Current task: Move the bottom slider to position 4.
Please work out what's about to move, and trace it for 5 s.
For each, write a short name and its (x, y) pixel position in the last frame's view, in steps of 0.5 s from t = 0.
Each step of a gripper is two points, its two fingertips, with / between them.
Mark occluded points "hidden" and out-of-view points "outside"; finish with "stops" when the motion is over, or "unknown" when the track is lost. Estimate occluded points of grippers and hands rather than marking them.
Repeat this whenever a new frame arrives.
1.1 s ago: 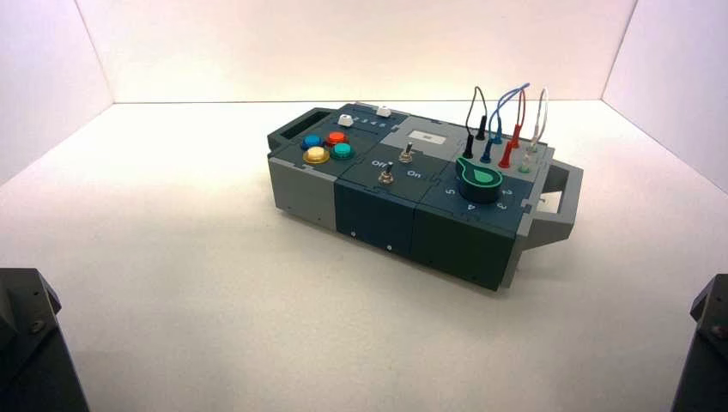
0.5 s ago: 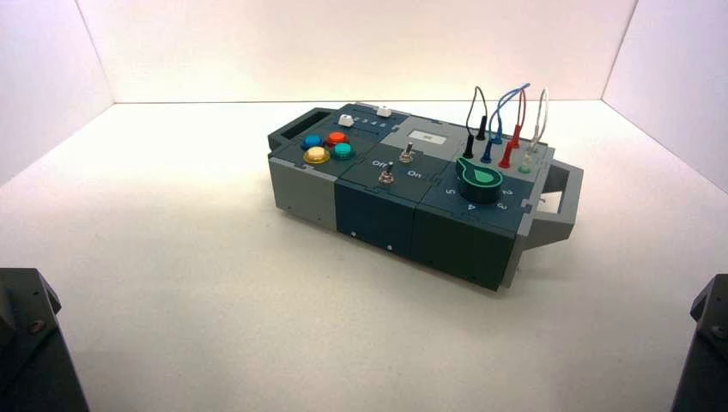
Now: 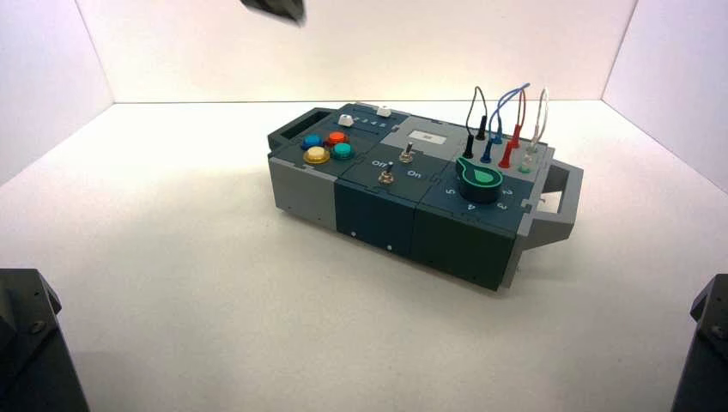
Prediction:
white slider knob: (346, 120) (346, 120) (346, 120) (346, 120) (346, 120) (347, 120) (352, 122) (357, 123) (361, 124) stops
robot's left gripper: (307, 25)/(307, 25) (336, 95)/(336, 95) (343, 105)/(343, 105) (337, 107)/(337, 107) (336, 113)/(336, 113) (348, 117)/(348, 117) (352, 120)/(353, 120) (358, 123)/(358, 123) (361, 124)/(361, 124) stops

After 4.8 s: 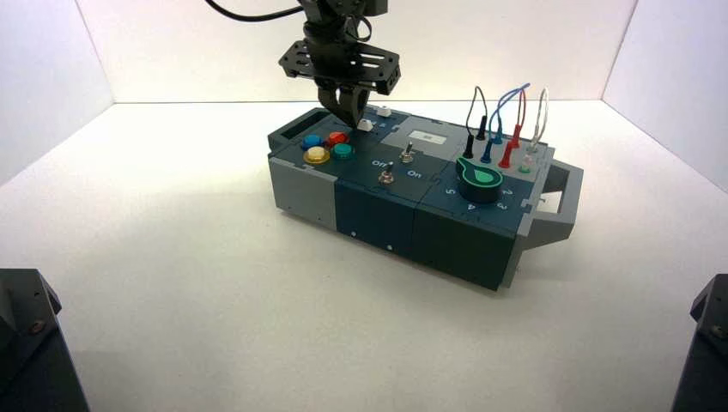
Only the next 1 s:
robot's left gripper: (363, 125)/(364, 125) (365, 126)/(365, 126) (322, 94)/(323, 94)

